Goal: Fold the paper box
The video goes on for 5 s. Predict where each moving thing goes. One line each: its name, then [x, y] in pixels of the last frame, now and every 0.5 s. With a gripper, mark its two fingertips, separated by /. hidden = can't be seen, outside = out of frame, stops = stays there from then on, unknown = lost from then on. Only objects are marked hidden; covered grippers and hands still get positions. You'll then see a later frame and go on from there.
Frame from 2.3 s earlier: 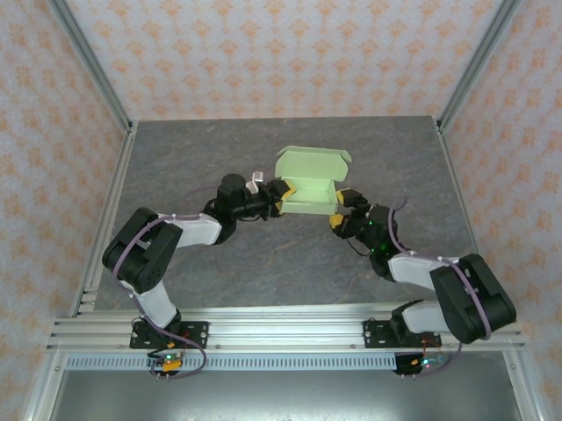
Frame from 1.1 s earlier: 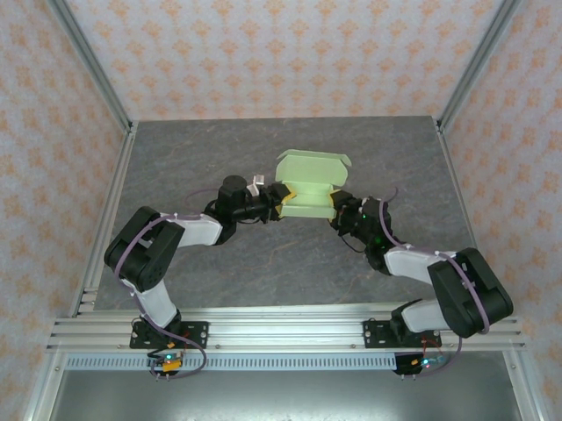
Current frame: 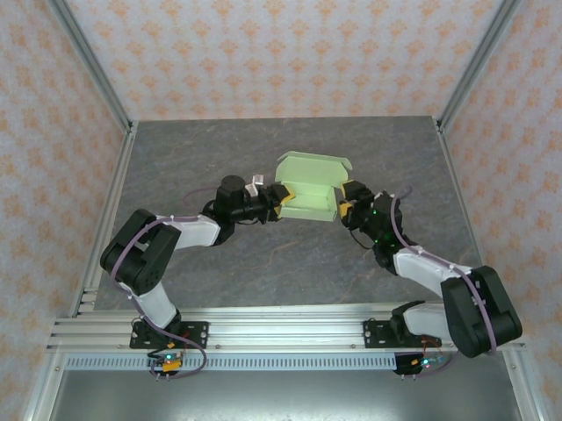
light green paper box: [311, 188] [314, 185] [316, 185] [316, 186] [315, 188] [316, 190] [314, 196] [308, 209] [299, 212] [297, 221] [295, 220]
robot's left gripper: [292, 205]/[294, 195] [296, 205]/[298, 195] [297, 205]/[299, 196] [297, 205]/[299, 196] [295, 207]/[298, 197] [295, 208]/[298, 198] [296, 212]/[299, 203] [288, 223]/[293, 215] [266, 232]/[285, 219] [246, 224]/[270, 218] [247, 210]/[270, 209]
robot's right gripper: [343, 184]/[341, 201] [339, 187]/[337, 199] [340, 188]/[338, 197] [338, 190]/[337, 199] [336, 192]/[335, 199] [335, 194]/[335, 200] [334, 202]/[339, 211] [341, 211]/[352, 217] [333, 212]/[348, 212] [325, 215]/[339, 214] [319, 203]/[332, 201]

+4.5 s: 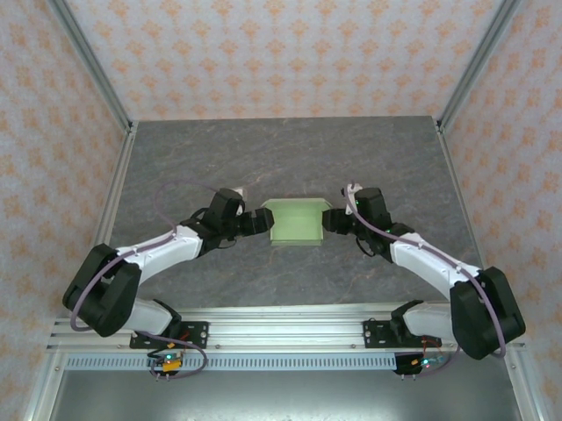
robot's left gripper: [246, 224]/[270, 218] [247, 210]/[270, 209] [261, 206]/[273, 206] [267, 210]/[278, 211] [268, 226]/[279, 226] [253, 203]/[275, 205] [260, 203]/[276, 205] [266, 203]/[274, 204] [271, 205]/[279, 206] [270, 219]/[278, 219] [264, 217]/[281, 216]
robot's right gripper: [325, 215]/[339, 214] [319, 203]/[331, 201] [316, 202]/[324, 203] [316, 208]/[321, 209] [320, 222]/[326, 223] [322, 211]/[334, 213] [315, 206]/[327, 207] [313, 206]/[319, 206] [315, 211]/[319, 212] [317, 216]/[321, 217] [317, 216]/[322, 217]

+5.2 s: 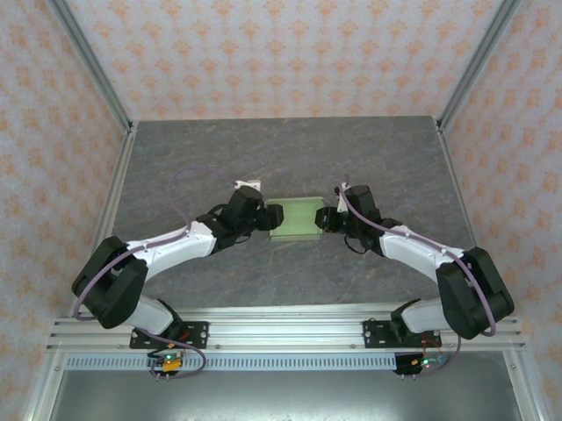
robot's left gripper: [258, 212]/[279, 211] [260, 203]/[275, 205] [269, 202]/[273, 202] [273, 200]/[275, 200] [275, 204]/[278, 204] [273, 217]/[276, 217] [270, 219]/[274, 219] [265, 214]/[279, 215] [241, 196]/[269, 193] [247, 205]/[271, 204] [241, 224]/[265, 223]
robot's right gripper: [317, 216]/[324, 217] [318, 212]/[329, 212] [318, 208]/[324, 208] [319, 207]/[319, 207] [320, 212]/[320, 212] [319, 220]/[322, 220] [331, 222]/[345, 225] [349, 189]/[362, 206] [334, 184]/[348, 201] [320, 208]/[338, 217] [324, 217]/[343, 224]

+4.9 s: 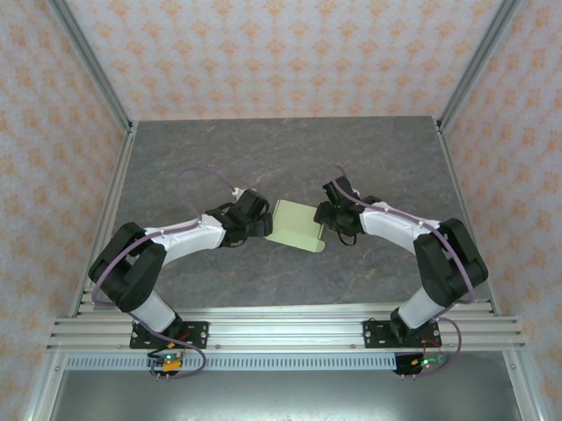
light green paper box: [297, 225] [296, 226] [295, 226] [294, 226] [294, 222] [294, 219] [292, 215] [292, 213] [293, 213] [295, 220] [297, 228]
robot's left gripper: [242, 222]/[265, 222] [236, 207]/[262, 204] [257, 218]/[275, 219] [257, 219]/[268, 219] [262, 216]/[272, 214] [263, 212]/[271, 211] [261, 210]/[267, 208] [261, 210]/[268, 208] [247, 216]/[263, 214] [266, 230]/[279, 253] [278, 229]/[285, 255]
robot's right gripper: [322, 217]/[340, 224] [325, 222]/[344, 226] [319, 232]/[333, 237] [316, 225]/[330, 232] [314, 221]/[326, 237] [312, 210]/[320, 228] [310, 211]/[320, 228] [300, 211]/[307, 224] [303, 207]/[306, 217] [308, 217]/[312, 228] [307, 224]/[311, 236]

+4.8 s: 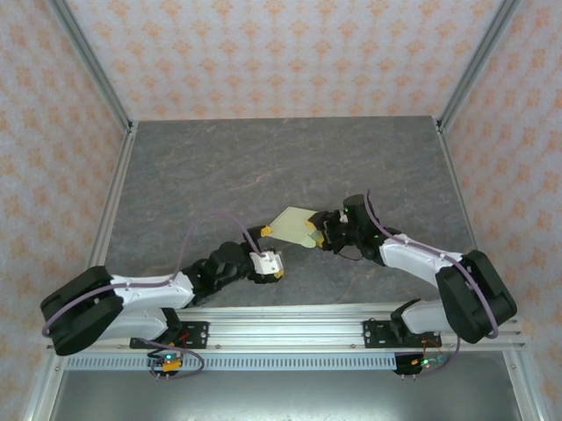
light green paper box: [297, 227] [297, 229] [295, 230] [301, 226] [285, 239] [284, 248] [288, 246] [287, 247] stops
robot's left gripper: [272, 232]/[282, 262] [286, 225]/[290, 247] [290, 226]/[293, 238] [290, 221]/[293, 235] [285, 235]/[286, 250] [290, 236]/[290, 255] [273, 212]/[286, 247] [238, 219]/[258, 232] [247, 229]/[261, 238] [241, 227]/[261, 238] [248, 238]/[260, 244]
robot's right gripper: [308, 223]/[312, 235] [304, 224]/[308, 236] [305, 220]/[310, 238] [336, 200]/[342, 223] [339, 207]/[350, 228] [336, 213]/[348, 234] [331, 223]/[346, 230] [313, 231]/[326, 226] [312, 231]/[323, 227] [310, 232]/[325, 226] [309, 239]/[319, 234]

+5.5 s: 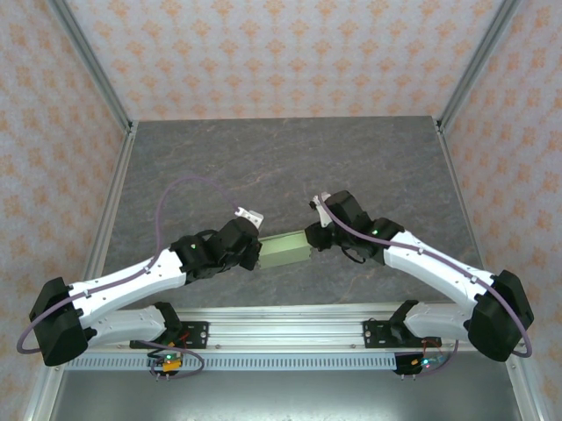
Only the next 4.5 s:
robot's left gripper: [254, 243]/[255, 243] [251, 240]/[257, 242] [253, 238]/[253, 238] stops

